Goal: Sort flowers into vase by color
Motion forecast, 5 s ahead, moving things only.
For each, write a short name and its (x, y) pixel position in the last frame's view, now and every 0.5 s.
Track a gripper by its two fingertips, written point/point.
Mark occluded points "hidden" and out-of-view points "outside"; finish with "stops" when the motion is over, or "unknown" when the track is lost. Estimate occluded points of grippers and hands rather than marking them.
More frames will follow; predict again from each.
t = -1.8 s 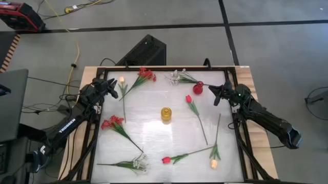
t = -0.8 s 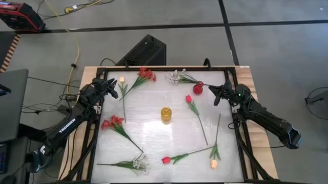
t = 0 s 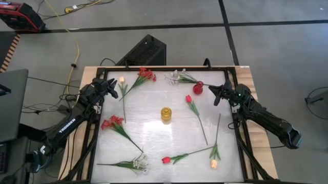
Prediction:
red flower bunch: (143, 79) (143, 79) (143, 79) (143, 79) (143, 79) (143, 79) (143, 79) (151, 65) (165, 60) (165, 70) (152, 74)
robot's left gripper: (115, 79)/(117, 81) (116, 81)/(118, 81) (118, 81)/(119, 81) (119, 78)/(120, 79) (123, 79)/(125, 80) (126, 84)/(130, 88) (130, 90)/(133, 94) (137, 79)/(137, 79) (146, 69)/(146, 69) (154, 77)/(154, 77) (154, 79)/(154, 79)
robot's right gripper: (209, 87)/(209, 87) (209, 87)/(209, 87) (209, 83)/(210, 83) (217, 77)/(216, 77) (200, 83)/(200, 82) (189, 85)/(190, 83) (187, 88)/(188, 84) (188, 89)/(188, 85) (173, 90)/(174, 86) (159, 81)/(160, 74) (160, 75)/(160, 73)

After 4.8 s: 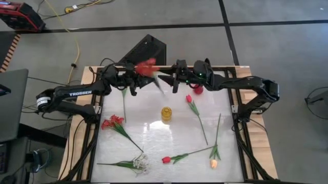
red flower bunch: (150, 72) (154, 78) (157, 81) (156, 80) (155, 79) (158, 54) (168, 59) (168, 69) (170, 66) (170, 67) (168, 65)
robot's left gripper: (154, 80)/(154, 80) (145, 71)/(145, 71) (137, 83)/(140, 85) (139, 87)/(141, 91) (139, 88)/(139, 89) (146, 71)/(146, 71) (155, 79)/(155, 79) (157, 86)/(157, 86) (158, 85)/(158, 85) (158, 85)/(158, 85) (158, 82)/(158, 82)
robot's right gripper: (158, 76)/(160, 71) (165, 76)/(166, 74) (164, 83)/(167, 78) (165, 90)/(167, 85) (165, 90)/(168, 84) (163, 90)/(166, 85) (160, 88)/(162, 82) (159, 82)/(160, 76) (160, 91)/(161, 84) (159, 84)/(159, 76) (159, 77)/(160, 74)

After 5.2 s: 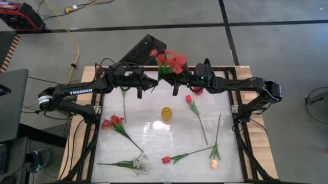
red flower bunch: (167, 64) (182, 63) (196, 62) (211, 61) (209, 64) (203, 65) (207, 63) stops
red flower bunch: (117, 127) (117, 127) (117, 127) (117, 127) (117, 127) (117, 127) (117, 127) (117, 127) (117, 127) (118, 126) (122, 122)
robot's left gripper: (158, 81)/(158, 83) (143, 72)/(145, 76) (141, 76)/(144, 79) (142, 75)/(145, 78) (143, 75)/(145, 78) (143, 76)/(146, 79) (146, 94)/(145, 99) (133, 125)/(131, 130) (127, 129)/(123, 134) (125, 129)/(122, 133) (133, 124)/(133, 124)
robot's right gripper: (160, 75)/(160, 74) (187, 64)/(188, 64) (206, 63)/(207, 62) (205, 68)/(205, 68) (203, 71)/(207, 69) (207, 87)/(212, 83) (193, 107)/(195, 101) (183, 120)/(183, 112) (176, 128)/(177, 120) (174, 133)/(175, 125) (177, 138)/(177, 129)

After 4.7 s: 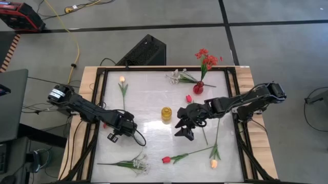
red flower bunch: (118, 126) (125, 121) (130, 121) (135, 124) (139, 122) (141, 121) (144, 113) (159, 94) (176, 86) (190, 99) (187, 106)
robot's left gripper: (125, 129)/(124, 130) (136, 118)/(136, 118) (139, 117)/(139, 117) (145, 119)/(145, 119) (149, 115)/(149, 115) (150, 112)/(150, 113) (150, 107)/(151, 109) (134, 69)/(135, 73) (137, 79)/(139, 81) (142, 80)/(144, 83) (144, 81)/(146, 84)
robot's right gripper: (175, 136)/(176, 128) (176, 134)/(175, 124) (168, 123)/(164, 112) (158, 113)/(155, 103) (161, 107)/(157, 98) (156, 103)/(155, 100) (164, 103)/(164, 103) (185, 94)/(185, 94) (193, 90)/(193, 90) (206, 104)/(206, 104) (202, 114)/(206, 110)

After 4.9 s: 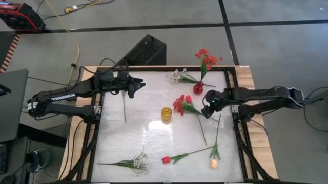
red flower bunch: (187, 106) (187, 106) (186, 103) (186, 86) (196, 58) (197, 60) (197, 62) (197, 64) (197, 66) stops
robot's right gripper: (204, 112)/(207, 109) (201, 118)/(204, 112) (201, 116)/(202, 114) (192, 90)/(193, 90) (195, 69)/(195, 69) (197, 72)/(197, 71) (197, 75)/(199, 74) (196, 79)/(201, 75) (196, 94)/(199, 89) (196, 118)/(198, 114) (197, 119)/(200, 117)

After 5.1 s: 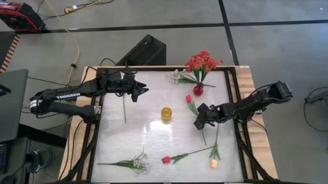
red tulip: (194, 110) (190, 112) (192, 99) (193, 86) (194, 73) (194, 72) (194, 71) (194, 71) (194, 71) (197, 77) (201, 84)
robot's left gripper: (146, 85)/(148, 89) (147, 86)/(149, 90) (147, 86)/(149, 90) (154, 90)/(155, 94) (157, 95)/(158, 99) (157, 93)/(158, 96) stops
robot's right gripper: (197, 119)/(199, 117) (197, 118)/(197, 118) (190, 100)/(190, 100) (191, 86)/(191, 86) (195, 75)/(195, 75) (198, 74)/(198, 73) (198, 72)/(198, 72) (195, 72)/(195, 72) (195, 73)/(198, 70) (201, 78)/(204, 73) (203, 86)/(206, 81)

